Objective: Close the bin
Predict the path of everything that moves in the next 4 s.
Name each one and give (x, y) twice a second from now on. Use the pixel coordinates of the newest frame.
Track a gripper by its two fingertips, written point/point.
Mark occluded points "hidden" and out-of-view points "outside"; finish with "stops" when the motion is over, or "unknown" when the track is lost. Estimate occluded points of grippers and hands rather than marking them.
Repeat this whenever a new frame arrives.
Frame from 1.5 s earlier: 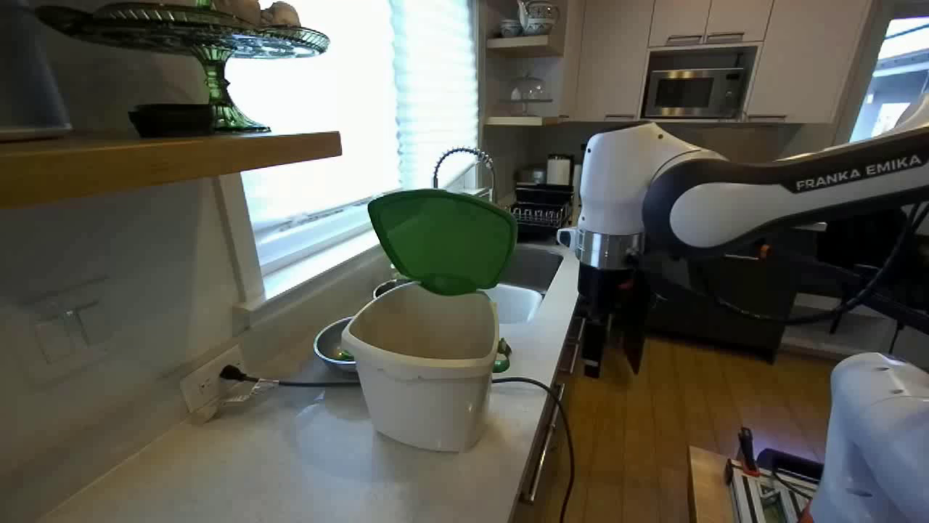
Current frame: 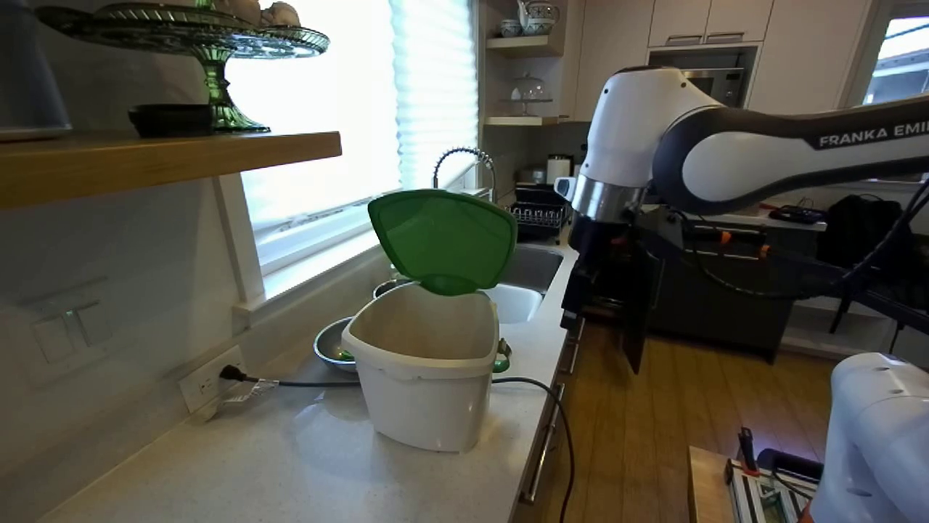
green bin lid: (443, 240) (443, 240) (443, 240) (443, 240) (443, 240) (443, 240) (440, 245) (426, 286) (421, 331)
black robot gripper: (566, 328)/(572, 318) (551, 274)/(557, 267) (537, 227)/(544, 222) (535, 223)/(542, 219) (528, 206)/(534, 202) (514, 221)/(509, 214) (492, 229)/(495, 218) (487, 242)/(490, 229) (492, 238)/(492, 227)

